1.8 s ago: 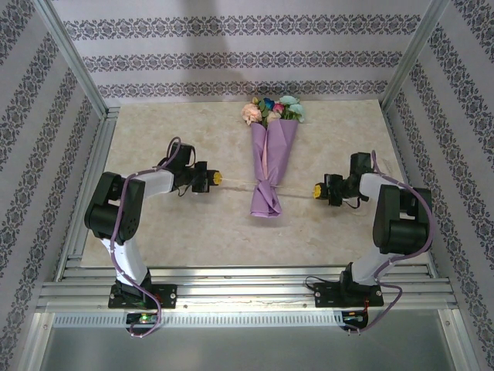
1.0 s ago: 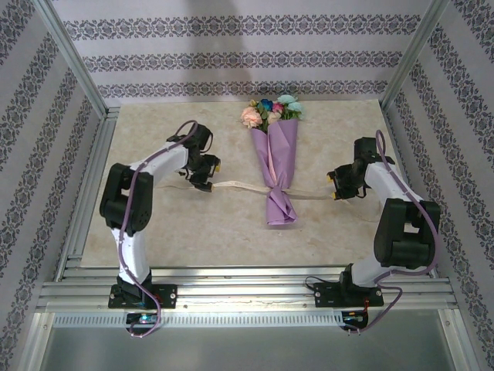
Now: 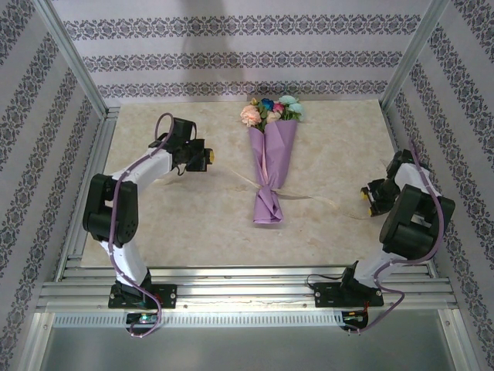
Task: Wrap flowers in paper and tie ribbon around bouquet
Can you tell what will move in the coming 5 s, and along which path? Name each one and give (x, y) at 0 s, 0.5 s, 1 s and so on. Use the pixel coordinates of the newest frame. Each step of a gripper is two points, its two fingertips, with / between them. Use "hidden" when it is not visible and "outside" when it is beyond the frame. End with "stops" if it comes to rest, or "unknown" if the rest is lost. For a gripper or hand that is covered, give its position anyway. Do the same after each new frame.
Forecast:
cream ribbon: (272, 191) (282, 191) (291, 194) (296, 195) (296, 195) (296, 195) (296, 195) (296, 195) (295, 194) (289, 189) (287, 181)
robot's left gripper: (211, 157)/(211, 157) (243, 146)/(243, 146) (262, 155)/(262, 155) (268, 155)/(268, 155) (268, 155)/(268, 155) (269, 156)/(269, 156) (270, 158)/(270, 158) (270, 157)/(270, 157) (271, 154)/(271, 154) (268, 156)/(268, 156) (270, 161)/(270, 161)
robot's right gripper: (364, 200)/(368, 211) (360, 210)/(365, 220) (354, 210)/(359, 220) (365, 204)/(371, 215) (377, 186)/(387, 196) (358, 189)/(358, 189) (342, 195)/(344, 195) (380, 191)/(393, 203) (372, 185)/(373, 186) (332, 163)/(332, 163) (323, 138)/(323, 138)

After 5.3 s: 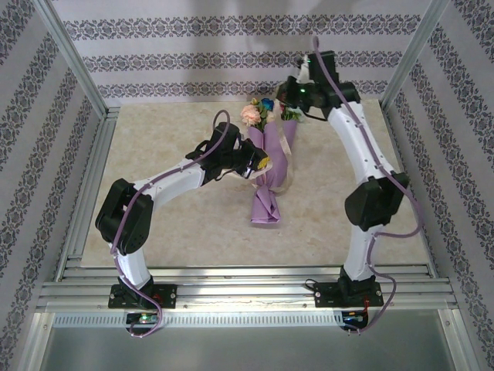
flower bouquet in purple paper: (270, 152) (270, 152) (270, 152) (270, 152) (275, 155) (287, 165) (292, 169) (292, 169) (277, 162) (262, 155) (262, 155)
cream ribbon: (276, 158) (263, 155) (255, 164) (250, 178) (261, 189) (271, 198) (271, 200) (267, 199) (255, 196) (243, 192) (242, 189)
robot's left gripper: (267, 158)/(267, 158) (264, 172)/(264, 172) (273, 184)/(273, 184) (275, 189)/(275, 189) (296, 184)/(296, 184) (302, 198)/(302, 198) (265, 166)/(265, 166) (260, 169)/(260, 169) (264, 170)/(264, 170) (263, 154)/(263, 154) (254, 145)/(254, 145)
robot's right gripper: (278, 96)/(279, 96) (245, 88)/(245, 88) (199, 143)/(199, 144) (203, 172)/(213, 173) (223, 148)/(232, 151) (238, 137)/(249, 142) (265, 111)/(279, 120) (289, 141)/(303, 149) (298, 174)/(310, 183) (268, 150)/(278, 159) (268, 168)/(277, 172)

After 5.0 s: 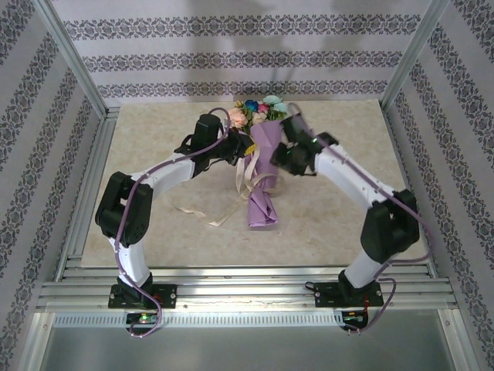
cream ribbon: (242, 189) (241, 189) (241, 189) (241, 188) (241, 187) (242, 187) (255, 191) (258, 192) stops
robot's left gripper: (255, 144)/(255, 144) (247, 147)/(247, 147) (247, 148)/(247, 148) (246, 148)/(246, 148) (244, 152)/(244, 152) (248, 151)/(248, 151) (257, 157)/(257, 157) (257, 165)/(257, 165) (250, 172)/(251, 170) (230, 185)/(238, 171) (252, 191)/(255, 186)
robot's right gripper: (276, 162)/(284, 167) (226, 207)/(239, 210) (222, 206)/(234, 208) (225, 204)/(225, 204) (214, 197)/(214, 197) (219, 188)/(219, 189) (257, 189)/(257, 189) (281, 193)/(281, 193) stops

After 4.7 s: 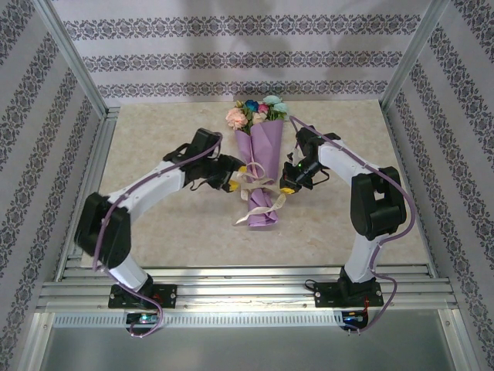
robot's left gripper: (238, 184)/(245, 172) (255, 185)/(258, 180) (251, 190)/(255, 184) (252, 184)/(252, 184) (251, 187)/(254, 182) (252, 188)/(253, 185) (254, 184)/(254, 184) stops
robot's right gripper: (282, 191)/(282, 191) (282, 193)/(283, 193) (282, 193)/(283, 194) (283, 195)/(283, 195) (291, 192)/(291, 193) (294, 194)/(294, 194) (291, 187)/(298, 190) (270, 175)/(275, 180) (271, 179)/(275, 185) (270, 178)/(274, 184) (271, 178)/(271, 179)

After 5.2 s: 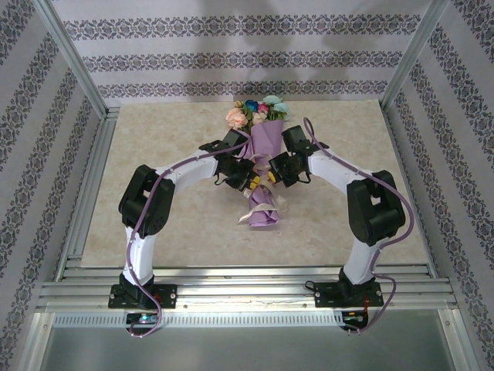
robot's left gripper: (256, 184)/(257, 182) (255, 182)/(259, 175) (260, 180)/(265, 171) (259, 183)/(266, 169) (257, 186)/(265, 169) (255, 189)/(262, 173) (258, 183)/(262, 173) (258, 183)/(260, 179) (259, 181)/(262, 175) (260, 180)/(261, 177) (260, 179)/(260, 179)
robot's right gripper: (272, 177)/(272, 177) (273, 179)/(273, 180) (272, 177)/(272, 177) (271, 178)/(271, 178) (270, 176)/(270, 177) (268, 178)/(268, 179) (265, 184)/(265, 184) (266, 189)/(266, 189) (265, 188)/(265, 188) (263, 192)/(263, 192) (265, 188)/(267, 193)

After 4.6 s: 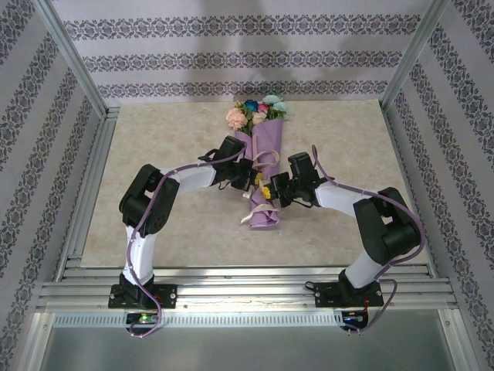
robot's left gripper: (261, 179)/(261, 178) (260, 179)/(260, 179) (260, 178)/(260, 178) (261, 178)/(261, 178) (261, 178)/(261, 178) (261, 178)/(261, 178) (261, 178)/(261, 178) (260, 181)/(263, 171) (254, 184)/(261, 170) (245, 163)/(258, 154) (256, 164)/(269, 164)
robot's right gripper: (263, 192)/(263, 192) (267, 185)/(269, 193) (274, 169)/(274, 176) (267, 174)/(267, 182) (266, 174)/(267, 183) (266, 177)/(266, 185) (266, 181)/(266, 182) (271, 176)/(271, 176) (275, 171)/(275, 172) stops

